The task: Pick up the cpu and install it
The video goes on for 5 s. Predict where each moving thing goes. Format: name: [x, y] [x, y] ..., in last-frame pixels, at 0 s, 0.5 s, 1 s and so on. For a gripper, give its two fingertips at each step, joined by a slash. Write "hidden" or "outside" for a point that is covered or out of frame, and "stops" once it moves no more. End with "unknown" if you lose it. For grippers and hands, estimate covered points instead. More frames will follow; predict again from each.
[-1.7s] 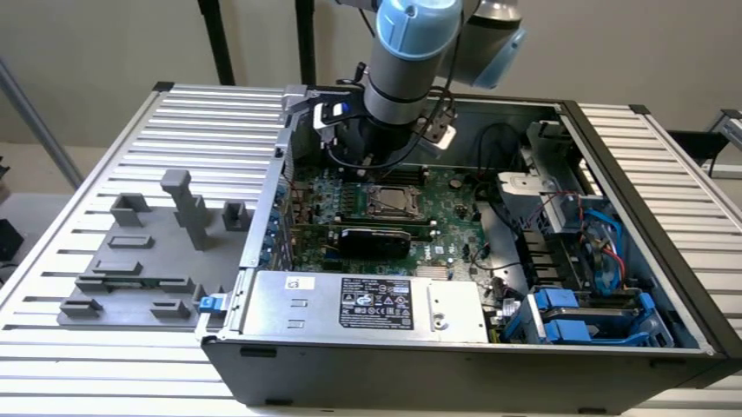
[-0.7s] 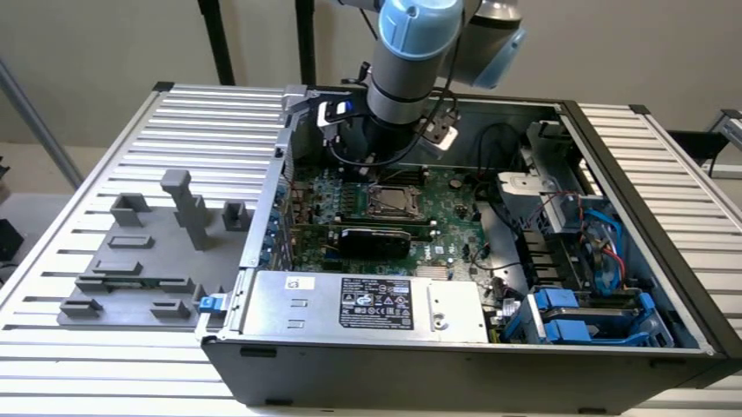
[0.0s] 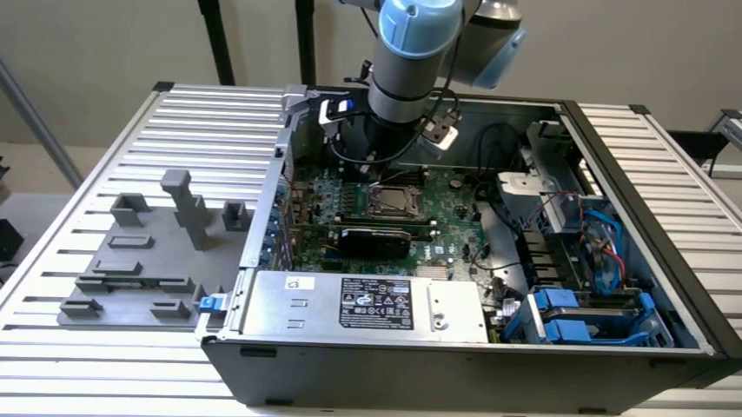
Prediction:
gripper: [377, 177]/[377, 177] [378, 177]/[378, 177] [380, 178]/[380, 178] [381, 179]/[382, 179] [383, 181]/[383, 181] [386, 182]/[386, 182] [389, 183]/[389, 182] [392, 183]/[392, 183] [395, 184]/[395, 183] stops

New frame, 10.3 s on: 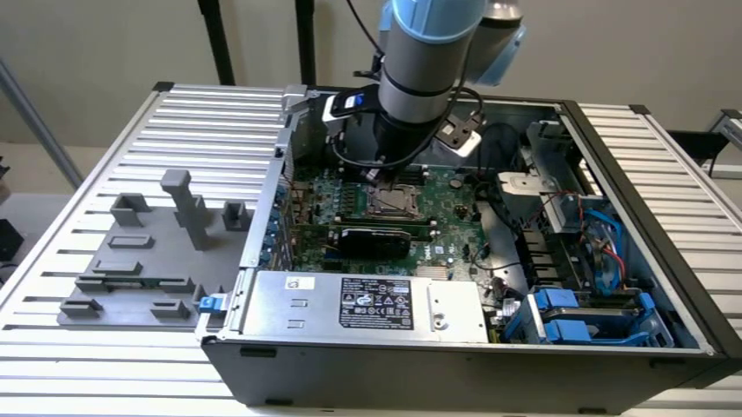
hooked metal CPU socket lever: [399, 202] [396, 204] [393, 206] [393, 206] [392, 208] [391, 210] [390, 212] stops
gripper: [388, 187]/[388, 187] [385, 190]/[385, 190] [382, 193]/[382, 193] [381, 195]/[381, 195] [377, 196]/[378, 196] [373, 198]/[374, 198] [369, 201]/[370, 201] [365, 204]/[366, 204] stops

